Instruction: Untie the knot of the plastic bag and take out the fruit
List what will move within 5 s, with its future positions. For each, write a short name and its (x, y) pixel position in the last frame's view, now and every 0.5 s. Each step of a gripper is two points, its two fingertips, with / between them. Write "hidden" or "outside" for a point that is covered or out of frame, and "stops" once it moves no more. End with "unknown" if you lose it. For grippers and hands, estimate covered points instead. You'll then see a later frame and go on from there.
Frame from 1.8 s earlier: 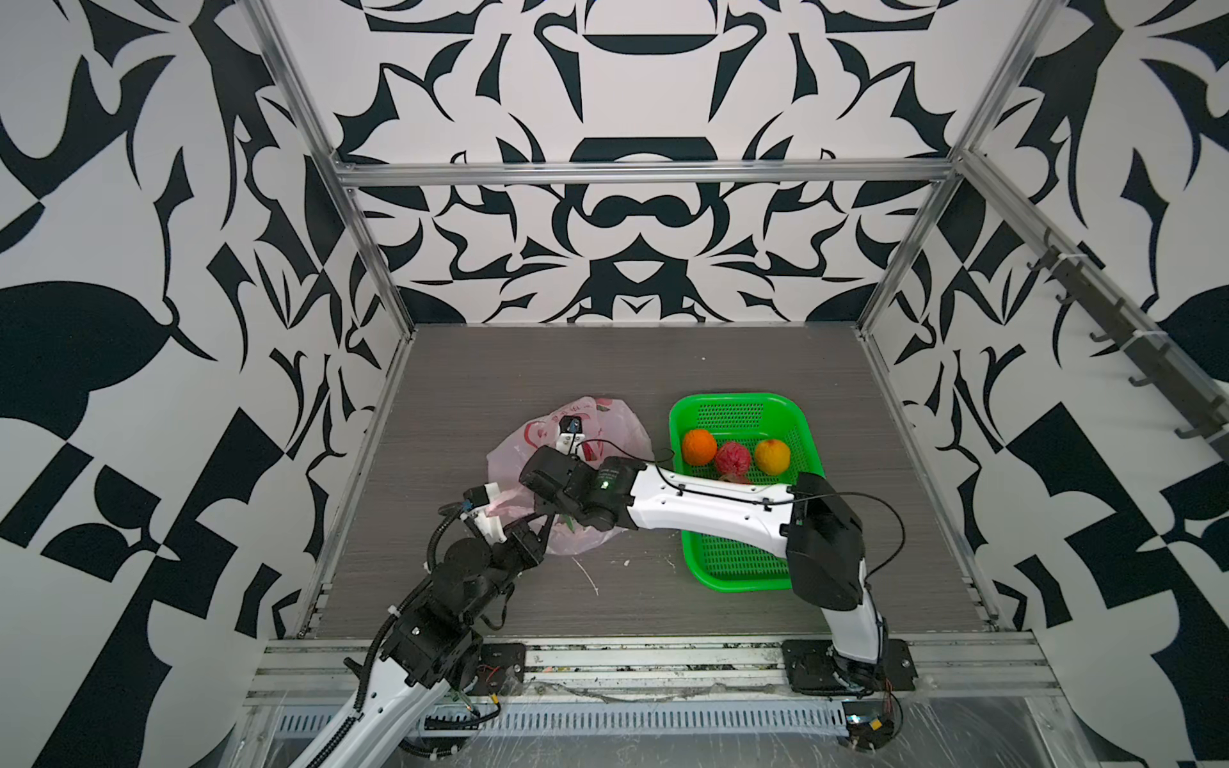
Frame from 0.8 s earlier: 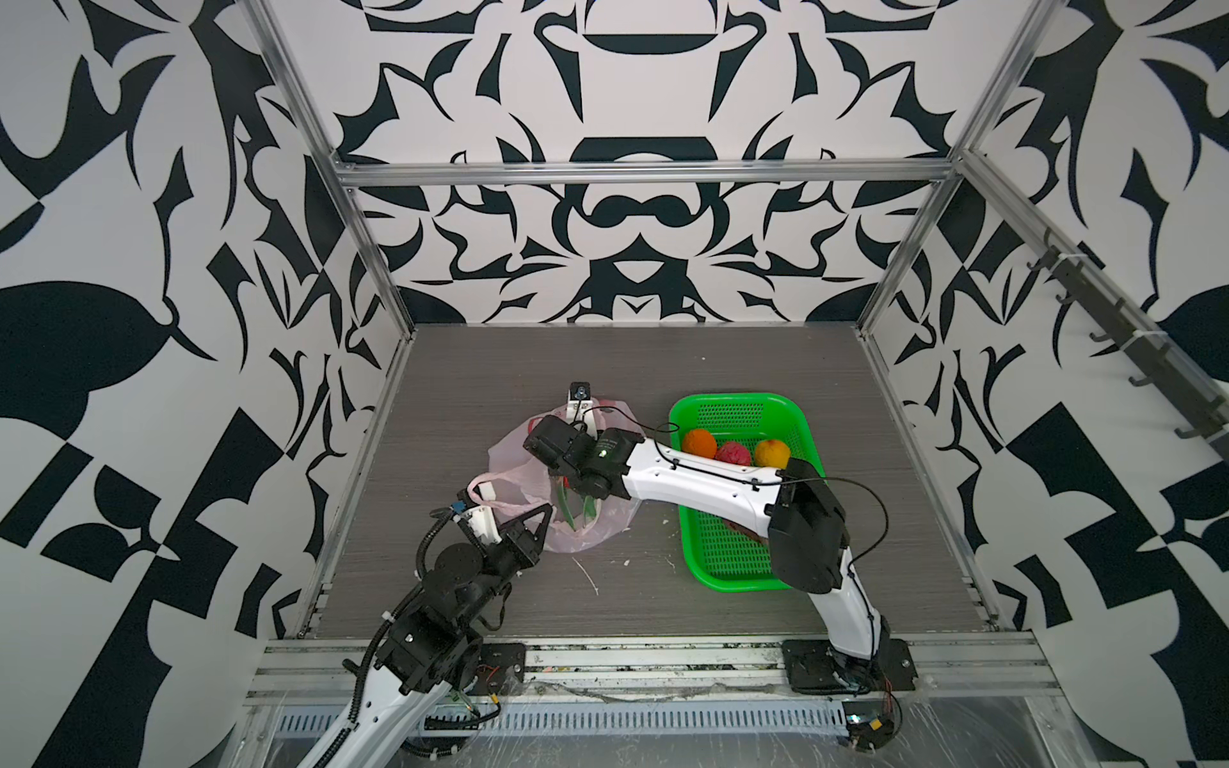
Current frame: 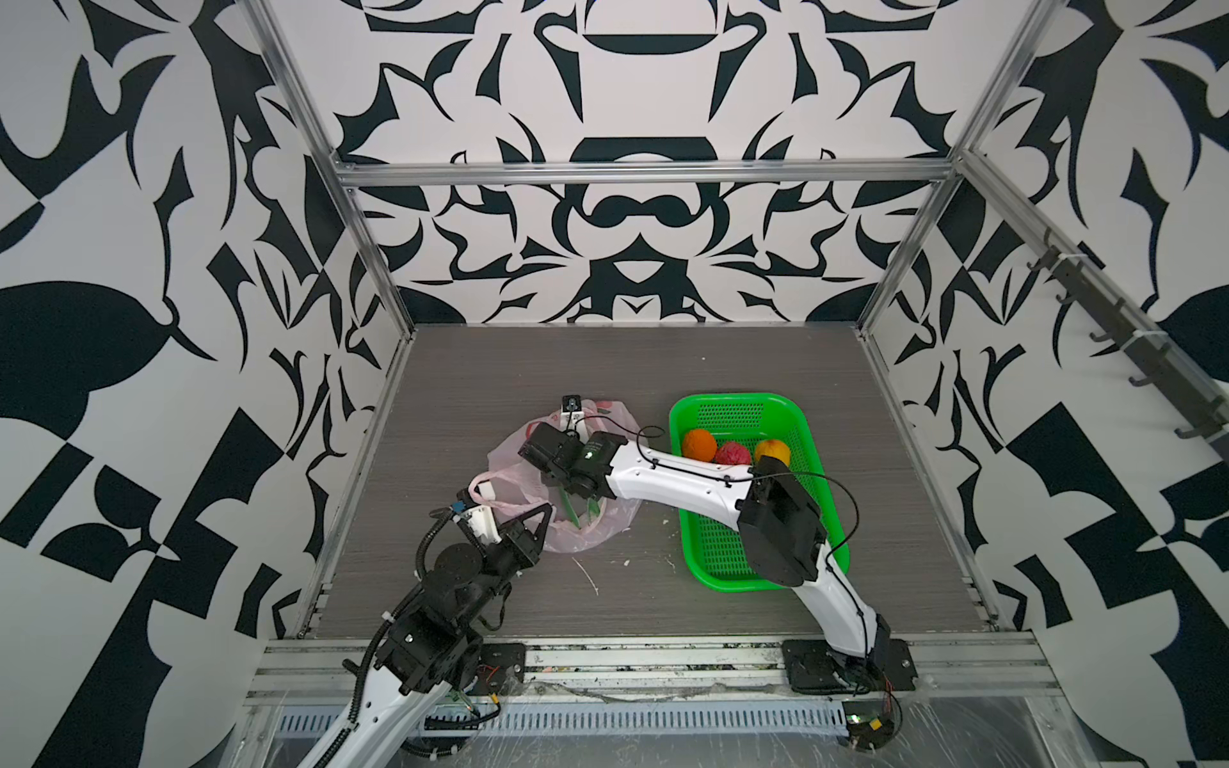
right gripper: (536, 468)/(551, 482) (534, 465)/(549, 480) (541, 463)/(559, 478) (545, 461)/(565, 477) (549, 460)/(571, 475) (553, 458)/(583, 466) (557, 458)/(601, 451) (556, 472)/(606, 458) (553, 469)/(600, 456) (558, 468)/(601, 455) (564, 473)/(604, 460)

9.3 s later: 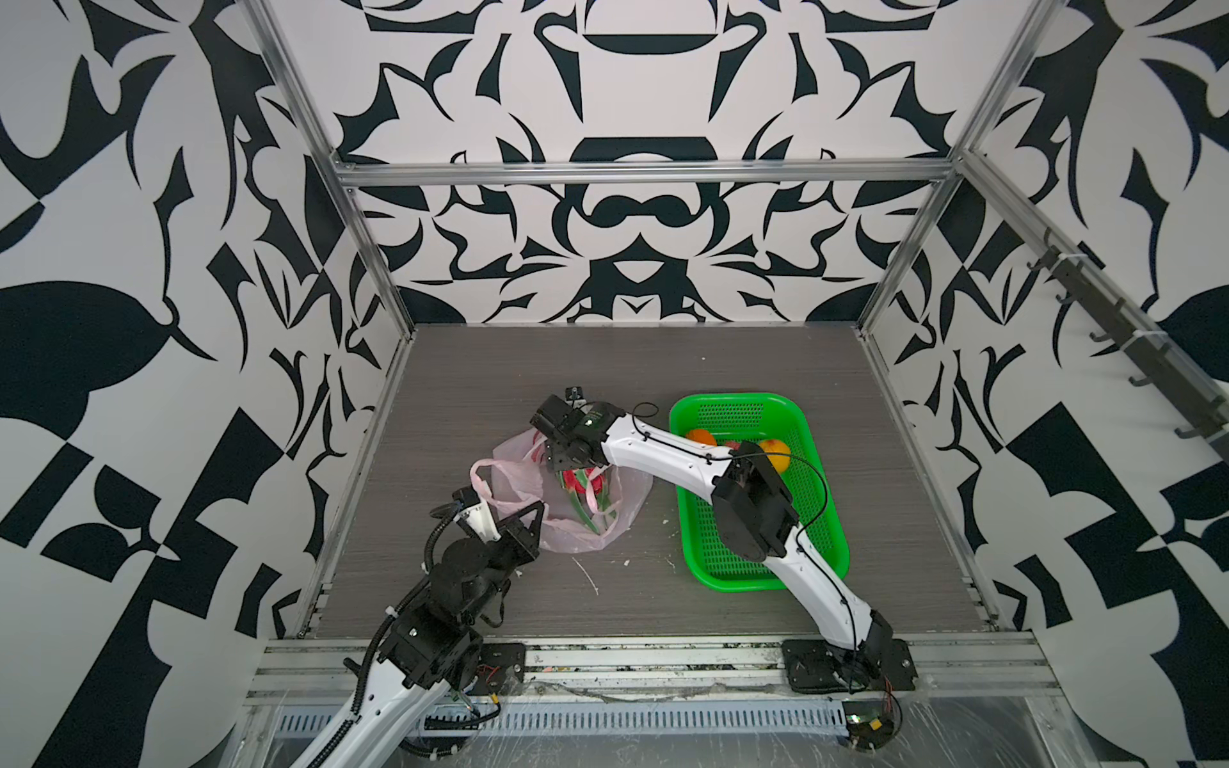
pink plastic bag: (566, 484) (571, 481) (576, 478) (568, 468) (561, 457) stops
red dragon fruit with green leaves: (584, 482) (585, 479) (586, 476) (588, 489) (590, 501) (585, 480) (684, 433) (727, 446) (750, 477) (773, 507) (778, 513)
left gripper: (541, 501)/(545, 505) (541, 500)/(544, 504) (540, 499)/(543, 503) (531, 487)/(535, 491) (522, 474)/(526, 478) (519, 467)/(523, 471) (517, 473)/(521, 477) (521, 475)/(525, 479) stops
right gripper: (551, 470)/(595, 463) (552, 469)/(597, 460) (553, 468)/(599, 457) (554, 483)/(600, 468) (555, 497)/(601, 480) (553, 479)/(595, 460) (653, 422)/(693, 409) (697, 431)/(738, 422) (721, 458)/(763, 453) (744, 486)/(788, 483) (749, 493)/(793, 492)

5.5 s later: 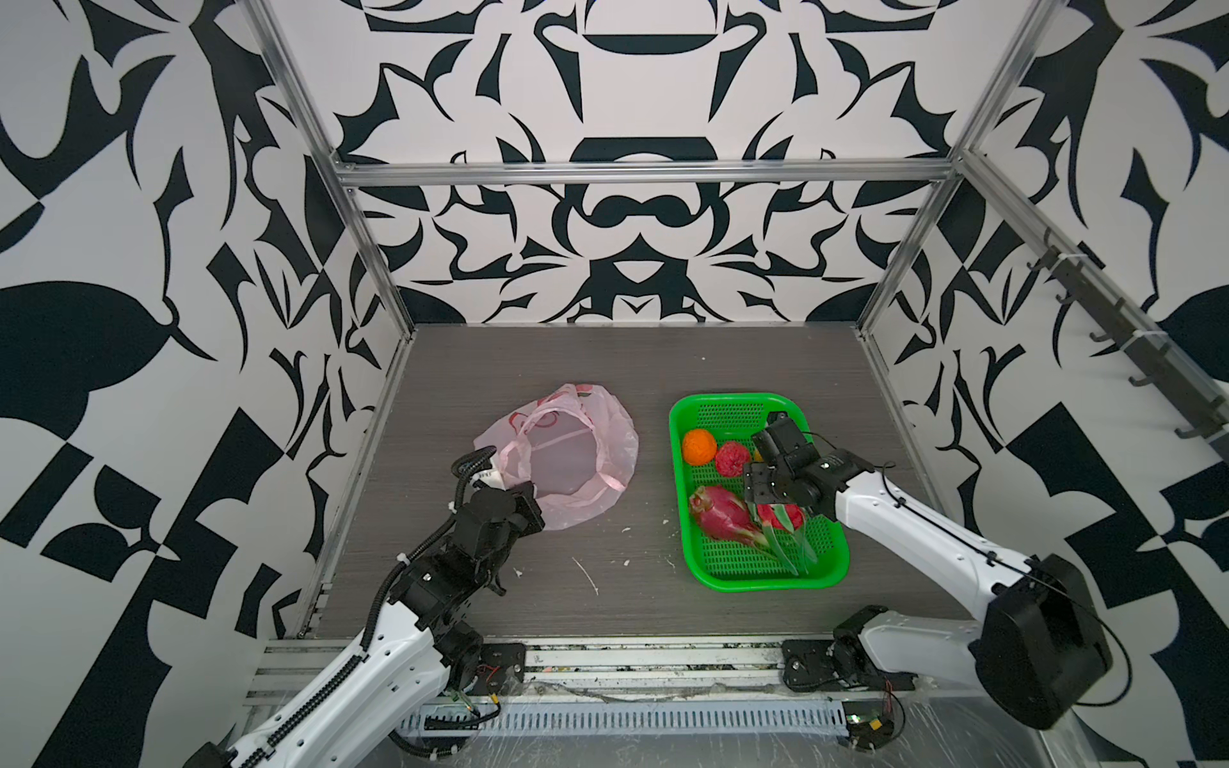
pink plastic bag: (559, 455) (559, 455) (559, 455) (560, 449) (564, 420) (567, 403) stops
left gripper: (528, 480)/(532, 484) (528, 482)/(532, 486) (529, 481)/(533, 485) (538, 472)/(543, 475) (568, 440)/(582, 442) (573, 427)/(593, 427) (528, 430)/(548, 428) (468, 409)/(486, 415) (446, 405)/(463, 413) (456, 421)/(476, 426) (468, 435)/(485, 431)
right gripper: (751, 497)/(795, 495) (751, 499)/(797, 497) (749, 500)/(799, 498) (750, 492)/(797, 493) (744, 477)/(786, 479) (739, 464)/(776, 466) (745, 453)/(777, 452) (794, 444)/(813, 425) (814, 445)/(827, 418) (813, 451)/(825, 426) (809, 453)/(822, 428)

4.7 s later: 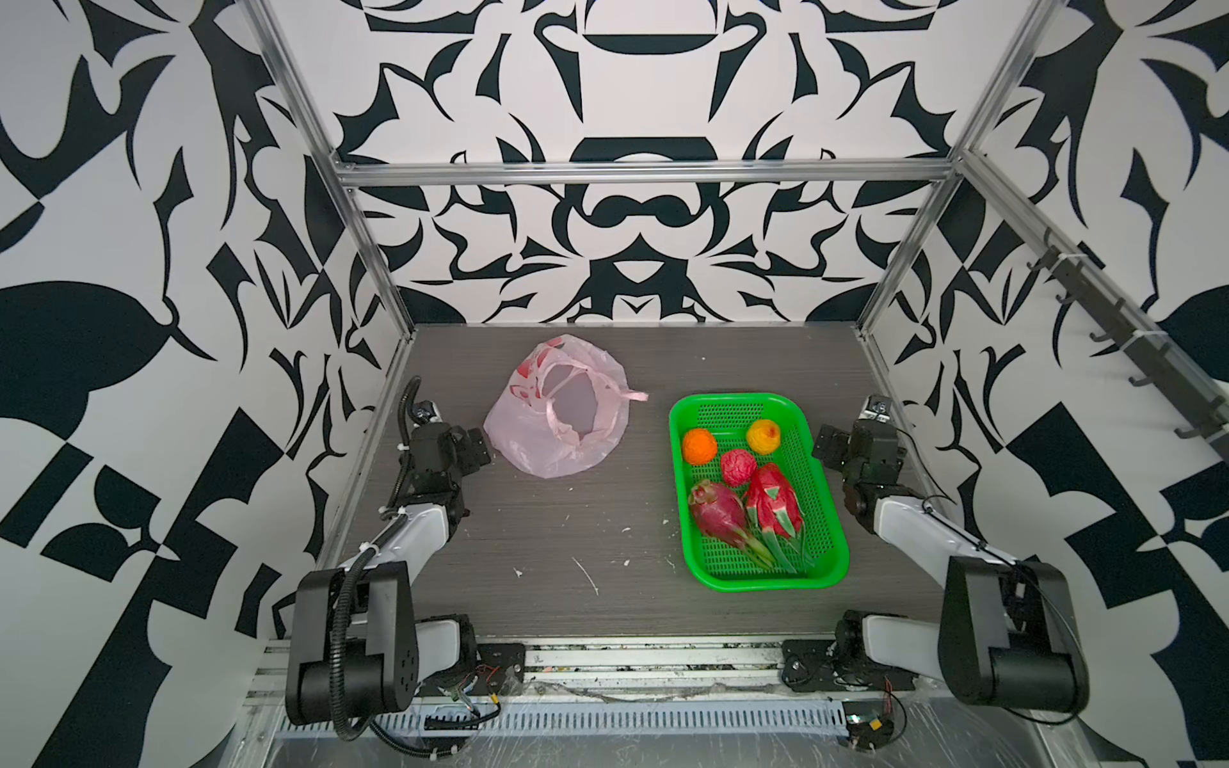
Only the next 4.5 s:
left gripper: (459, 426)/(480, 430) (472, 439)/(487, 432) (498, 450)/(509, 440) (499, 444)/(511, 432) stops
right gripper: (812, 453)/(824, 428) (808, 453)/(821, 428) (784, 459)/(794, 432) (777, 447)/(789, 418) (777, 448)/(787, 418) (783, 455)/(796, 424) (777, 449)/(791, 418) stops

